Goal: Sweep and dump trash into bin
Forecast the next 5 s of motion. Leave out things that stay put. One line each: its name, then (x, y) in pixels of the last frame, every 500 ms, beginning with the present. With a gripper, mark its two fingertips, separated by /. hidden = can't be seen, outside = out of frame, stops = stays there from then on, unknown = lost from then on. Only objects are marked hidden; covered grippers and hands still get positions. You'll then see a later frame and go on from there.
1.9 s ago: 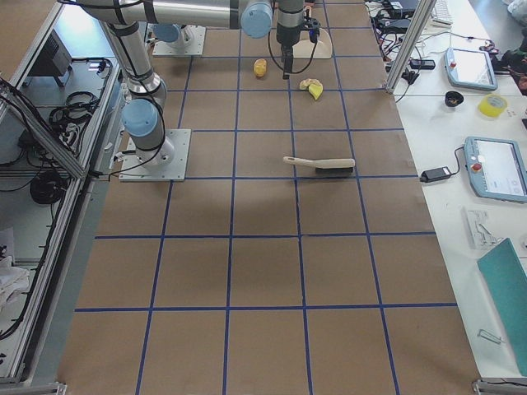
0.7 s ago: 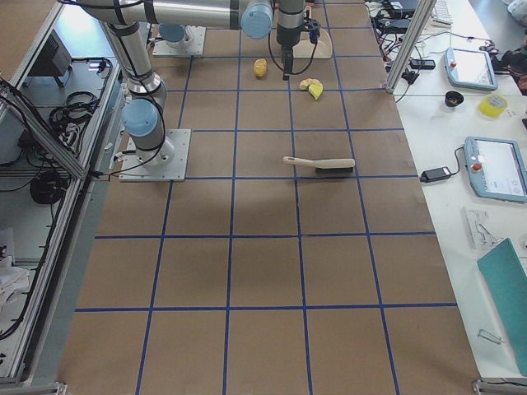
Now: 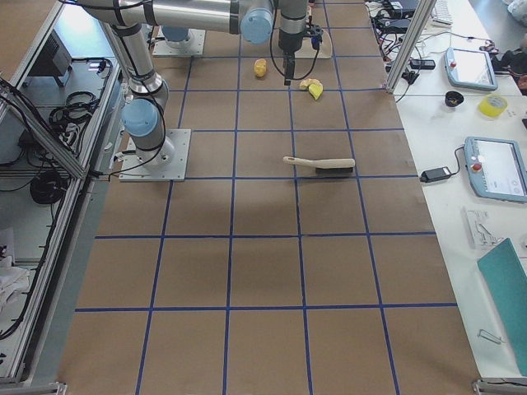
beige dustpan: (309, 40) (309, 40) (309, 40) (309, 40) (309, 40) (309, 40) (309, 40) (319, 40) (322, 43) (318, 48) (314, 53)
robot's left gripper: outside outside (301, 1)/outside (301, 9)/(317, 10) (298, 12)/(313, 15) (299, 14)/(313, 17) (304, 16)/(309, 17) (309, 15)/(314, 15) (316, 20)/(322, 19) (311, 26)/(317, 26) (305, 29)/(311, 29)
robot's right gripper: (286, 68)/(287, 85) (293, 81)/(296, 98) (304, 104)/(307, 122) (310, 119)/(314, 136) (309, 132)/(313, 150) (304, 144)/(307, 162) (295, 147)/(296, 165) (295, 149)/(294, 166) (296, 153)/(295, 170) (296, 157)/(296, 169) (299, 161)/(298, 167)

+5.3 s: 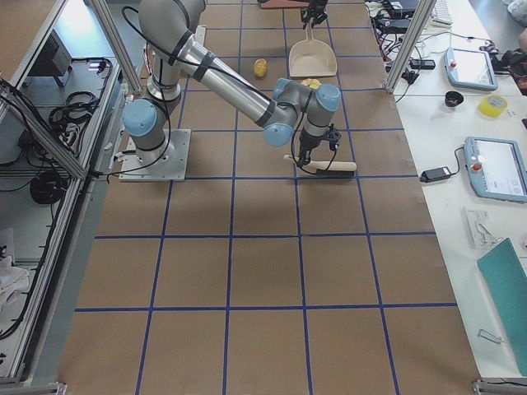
beige hand brush with black bristles: (326, 167) (328, 152) (330, 138) (333, 123) (321, 106) (313, 98) (305, 92) (300, 86) (301, 82) (302, 77) (299, 71)
beige dustpan: (312, 56) (313, 56) (314, 56) (315, 57) (314, 58) (313, 61) (312, 65) (311, 68) (310, 71) stops
robot's left gripper: (304, 29)/(309, 30) (304, 30)/(310, 31) (305, 30)/(311, 30) (306, 29)/(312, 30) (306, 30)/(312, 30) (303, 34)/(309, 35) (303, 37)/(309, 38) (305, 40)/(311, 41) (306, 46)/(312, 47) stops
robot's right gripper: (299, 162)/(299, 167) (301, 162)/(300, 167) (306, 152)/(306, 156) (308, 122)/(308, 126) (297, 102)/(296, 106) (288, 94)/(288, 98) (282, 90)/(281, 94) (276, 80)/(275, 84) (276, 74)/(275, 78) (279, 73)/(278, 76) (278, 67)/(277, 70)

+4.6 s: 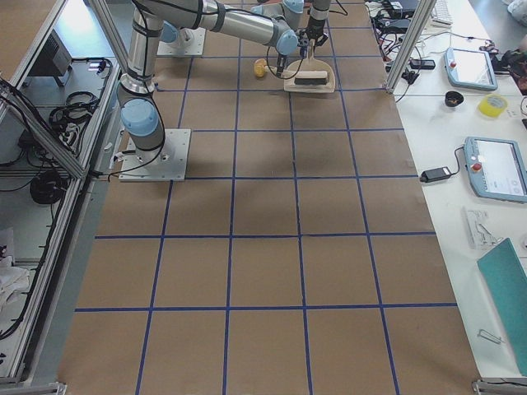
beige hand brush with black bristles: (302, 77) (298, 69) (290, 66) (279, 65) (270, 63) (262, 68) (256, 73) (251, 75) (248, 75) stops
beige dustpan: (310, 74) (310, 72) (310, 64) (310, 50) (302, 32) (286, 28) (275, 36) (272, 40) (270, 44) (267, 47) (266, 51)
yellow sponge piece: hidden (315, 77) (315, 69) (315, 55) (306, 37) (290, 32) (279, 39) (277, 44) (274, 48) (271, 51) (270, 54)
small croissant: hidden (320, 74) (320, 66) (318, 52) (309, 34) (293, 30) (282, 36) (279, 41) (276, 44) (273, 47) (272, 51)
robot's left gripper: (306, 51)/(312, 52) (308, 48)/(314, 49) (309, 44)/(315, 45) (308, 31)/(315, 32) (301, 8)/(308, 9) (283, 5)/(289, 7) (272, 10)/(278, 11) (267, 12)/(273, 13) (262, 20)/(268, 21) (259, 23)/(264, 24) (257, 25)/(263, 26)
robot's right gripper: (279, 72)/(278, 76) (277, 65)/(276, 69) (263, 57)/(262, 61) (254, 58)/(253, 62) (247, 55)/(245, 58) (238, 59)/(237, 62) (231, 64)/(230, 68) (228, 67)/(226, 70) stops

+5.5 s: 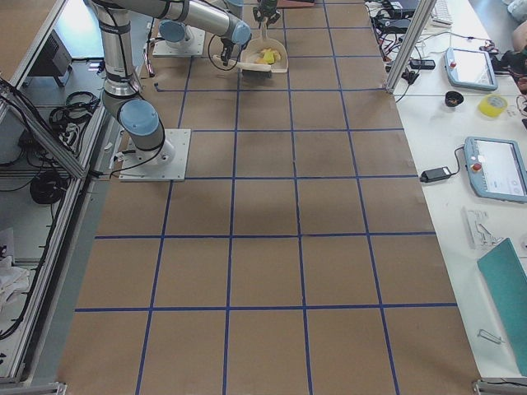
beige hand brush with black bristles: (249, 68) (252, 65) (256, 64) (264, 69) (271, 74) (290, 95) (309, 116) (325, 135) (325, 145) (325, 156) (324, 161)
beige dustpan: (264, 54) (264, 56) (266, 55) (275, 46) (283, 37) (287, 23) (283, 11) (278, 2) hidden hidden hidden
yellow sponge piece: (268, 58) (268, 59) (271, 57) (278, 50) (285, 42) hidden hidden (282, 2) hidden hidden hidden
small croissant: (271, 54) (271, 56) (274, 55) (282, 47) (289, 39) hidden hidden (287, 1) hidden hidden hidden
orange bread roll: (259, 62) (255, 57) (255, 52) (263, 45) (271, 39) hidden hidden (268, 1) hidden hidden hidden
robot's left gripper: (260, 28)/(266, 29) (261, 30)/(268, 31) (262, 33)/(268, 35) (264, 33)/(270, 34) (280, 19)/(287, 19) (287, 7)/(293, 8) outside outside outside outside outside
robot's right gripper: (227, 62)/(225, 65) (232, 56)/(230, 60) (233, 55)/(231, 58) (236, 57)/(235, 60) (246, 67)/(245, 70) (265, 89)/(264, 93) (278, 120)/(278, 125) (298, 135)/(298, 139) (306, 151)/(307, 156) (302, 156)/(302, 161) (296, 157)/(296, 162)

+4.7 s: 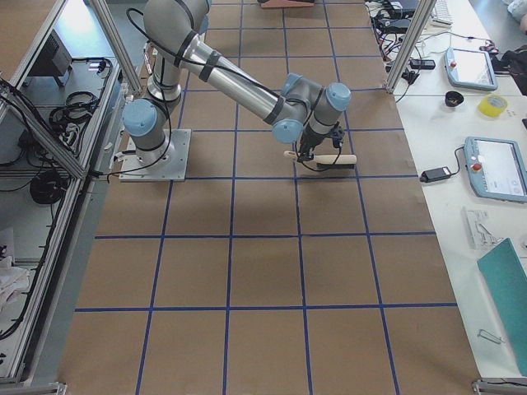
robot's right gripper: (299, 157)/(299, 162) (295, 157)/(295, 163) (295, 158)/(295, 164) (292, 159)/(292, 165) (290, 162)/(290, 167) (291, 160)/(291, 170) (296, 154)/(298, 169) (305, 128)/(307, 146) (300, 99)/(303, 116) (297, 80)/(299, 98) (292, 66)/(294, 82)

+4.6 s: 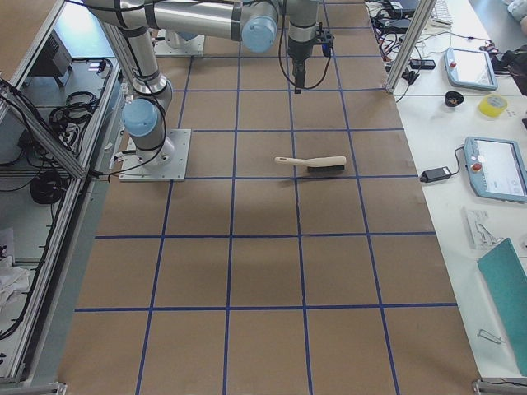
beige dustpan: hidden hidden (317, 23) (318, 30) (316, 35) (312, 39) (310, 40) stops
robot's left gripper: outside outside (311, 1)/(316, 2) (313, 8)/(319, 9) (310, 11)/(316, 12) (306, 16)/(312, 16) (304, 18)/(310, 18) (304, 18)/(310, 19) (304, 18)/(310, 19) (303, 13)/(315, 14) outside
robot's right gripper: (296, 76)/(298, 94) (292, 65)/(294, 82) (289, 63)/(290, 80) (289, 62)/(289, 79) (288, 63)/(289, 80) (288, 63)/(289, 80) (288, 63)/(289, 80) (288, 63)/(289, 80) (288, 63)/(289, 80) stops

